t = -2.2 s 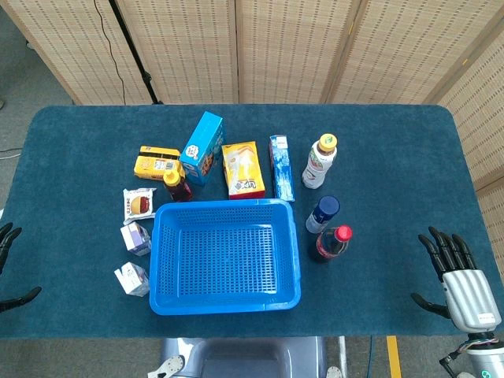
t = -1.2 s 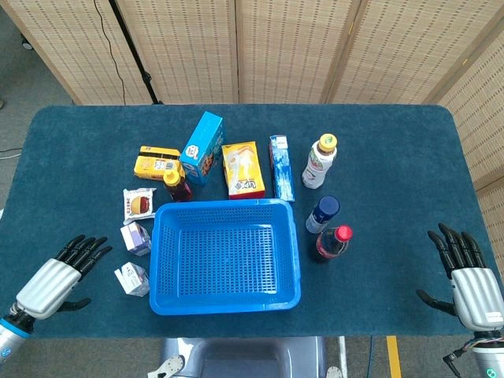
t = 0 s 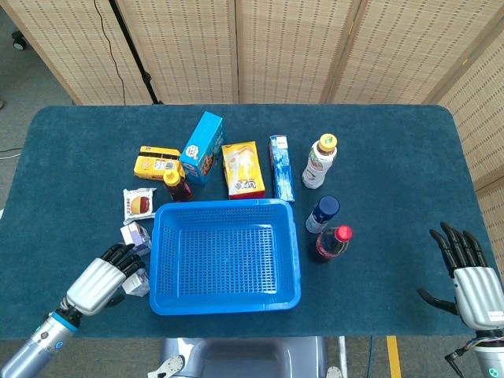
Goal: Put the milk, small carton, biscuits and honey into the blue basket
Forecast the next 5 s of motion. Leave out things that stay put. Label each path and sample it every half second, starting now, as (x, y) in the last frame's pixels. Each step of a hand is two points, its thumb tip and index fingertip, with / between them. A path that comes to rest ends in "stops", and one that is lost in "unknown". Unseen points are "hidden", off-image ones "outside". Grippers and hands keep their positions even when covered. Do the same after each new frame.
white milk carton: (132, 280) (129, 281) (137, 273) (180, 274) (216, 281) (232, 281) (243, 283) stops
left robot hand: (124, 297)/(146, 265) (119, 297)/(130, 275) (121, 292)/(134, 270) (166, 289)/(182, 268) (195, 293)/(222, 263) (164, 280)/(194, 234) (95, 248)/(108, 194) (115, 250)/(132, 200) (128, 253)/(149, 207) (134, 254)/(151, 220) (132, 247)/(140, 226)

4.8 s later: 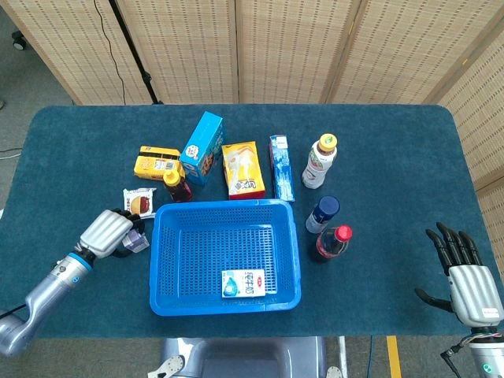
small purple carton: (134, 238) (132, 226) (200, 244) (243, 243) (250, 243) stops
yellow biscuit pack: (159, 164) (159, 164) (159, 164) (159, 164) (159, 164) (159, 164) (159, 164) (159, 164) (160, 164) (143, 147) (159, 167)
left robot hand: (131, 251)/(143, 232) (132, 240)/(136, 219) (198, 256)/(210, 239) (229, 264)/(258, 227) (206, 238)/(228, 189) (134, 200)/(142, 144) (142, 189)/(152, 137) (154, 187)/(165, 140) (157, 182)/(168, 145) (143, 163)/(150, 128) (153, 186)/(169, 146)
right robot hand: (415, 290)/(426, 230) (413, 291)/(423, 231) (413, 290)/(423, 230) (414, 290)/(424, 229) (412, 290)/(422, 230) (407, 291)/(413, 232) (405, 287)/(410, 228) (408, 282)/(414, 224) (409, 280)/(417, 222) (407, 282)/(414, 224) (405, 284)/(411, 226)

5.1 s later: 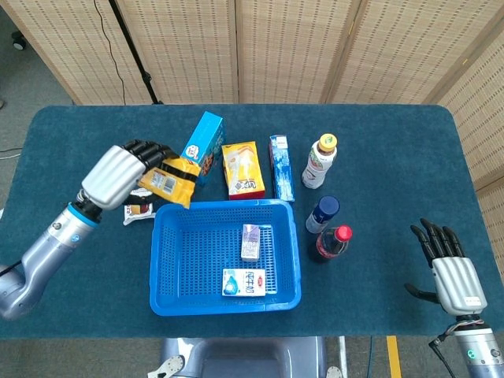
yellow biscuit pack: (168, 178) (212, 240) (217, 255) (203, 252) stops
honey bottle with yellow cap: (177, 187) (177, 187) (177, 187) (177, 187) (177, 187) (177, 187) (177, 187) (177, 187) (172, 179) (159, 172) (166, 201)
left robot hand: (159, 198)/(179, 157) (202, 254)/(232, 228) (206, 264)/(235, 245) (191, 266)/(233, 228) (144, 226)/(163, 163) (141, 205)/(136, 150) (160, 206)/(164, 154) (167, 205)/(176, 159) (175, 191)/(171, 166) (162, 187)/(164, 160) (168, 215)/(175, 190)
right robot hand: (405, 284)/(410, 226) (410, 283)/(418, 224) (414, 283)/(424, 223) (412, 283)/(421, 224) (408, 285)/(416, 226) (404, 286)/(409, 228) (404, 286)/(409, 228) (405, 285)/(410, 227) (405, 285)/(410, 226) (402, 287)/(407, 229) (400, 288)/(404, 230)

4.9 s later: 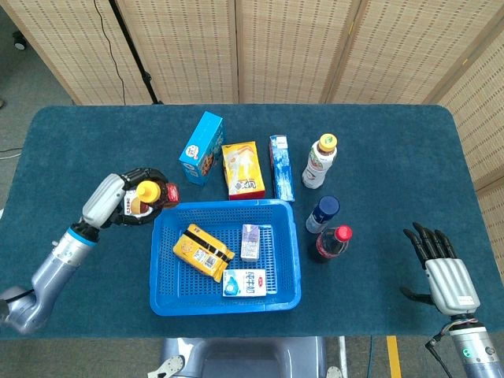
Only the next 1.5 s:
honey bottle with yellow cap: (158, 194) (198, 228) (235, 232) (228, 232)
left robot hand: (161, 209)/(167, 183) (196, 243)/(209, 220) (232, 246)/(247, 221) (210, 243)/(226, 184)

